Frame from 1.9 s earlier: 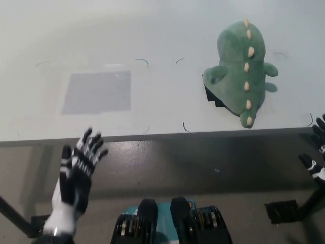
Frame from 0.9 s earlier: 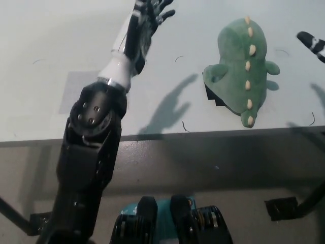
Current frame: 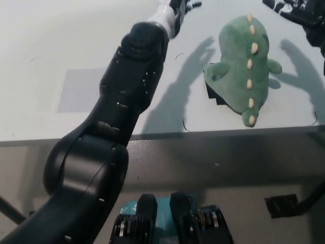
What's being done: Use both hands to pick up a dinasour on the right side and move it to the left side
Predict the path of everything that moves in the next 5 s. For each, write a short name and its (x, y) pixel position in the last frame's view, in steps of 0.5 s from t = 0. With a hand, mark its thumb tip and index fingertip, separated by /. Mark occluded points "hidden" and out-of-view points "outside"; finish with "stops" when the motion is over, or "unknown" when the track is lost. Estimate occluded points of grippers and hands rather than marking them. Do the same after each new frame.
green plush dinosaur: (241, 71) (241, 71) (235, 70) (237, 72) (238, 74) (230, 74) (215, 75) (182, 80) (144, 88) (104, 96) (102, 89)
left robot hand: outside (187, 2)/(186, 16) (193, 36)/(193, 52) (204, 48)/(205, 66) (212, 49)/(214, 67) (205, 49)/(208, 66) (190, 50)/(194, 66) (155, 57)/(160, 68) (115, 73)/(121, 77) (75, 82)/(81, 84) (73, 66)/(80, 72)
right robot hand: (264, 1)/(295, 0) (252, 24)/(278, 5) (235, 46)/(261, 23) (232, 59)/(262, 40) (229, 64)/(263, 42) (219, 63)/(253, 46) (203, 64)/(237, 50) (169, 72)/(203, 55) (131, 86)/(163, 63) (92, 102)/(126, 70) (91, 95)/(123, 63)

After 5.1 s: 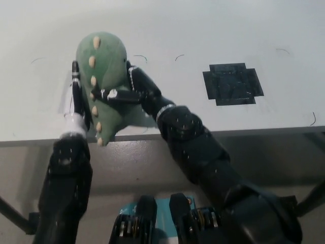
green plush dinosaur: (104, 87) (109, 77) (114, 81) (135, 59) (143, 54) (143, 55) (143, 56) stops
left robot hand: (75, 62)/(81, 69) (79, 50)/(85, 60) (50, 41)/(60, 45) (9, 42)/(13, 30) (0, 65)/(3, 46) (7, 98)/(23, 75) (27, 135)/(48, 112) (44, 159)/(64, 136) (50, 166)/(70, 142) (52, 167)/(72, 142) (55, 169)/(76, 144)
right robot hand: (92, 92)/(124, 60) (95, 80)/(129, 51) (111, 60)/(135, 23) (178, 32)/(208, 4) (221, 45)/(253, 2) (248, 81)/(281, 30) (277, 129)/(305, 81) (291, 171)/(317, 121) (295, 188)/(321, 136) stops

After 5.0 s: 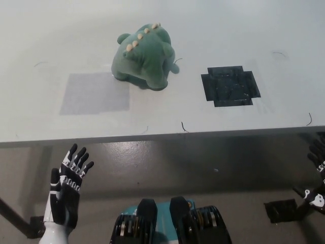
left robot hand: (55, 169)/(76, 144) (56, 181)/(77, 157) (58, 241)/(79, 219) (57, 243)/(77, 235) (58, 243)/(78, 234) (58, 243)/(79, 235) (59, 243)/(79, 236) (58, 243)/(79, 234) (58, 243)/(79, 230) (57, 243)/(79, 228) (38, 243)/(67, 228)
right robot hand: (294, 188)/(320, 135) (297, 199)/(322, 148) outside outside outside outside outside outside outside outside outside

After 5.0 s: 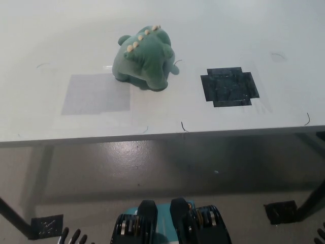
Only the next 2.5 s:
left robot hand: (38, 243)/(67, 228) (20, 243)/(54, 222) (14, 243)/(52, 219) (8, 243)/(51, 215) (5, 240)/(54, 208) (6, 239)/(55, 207)

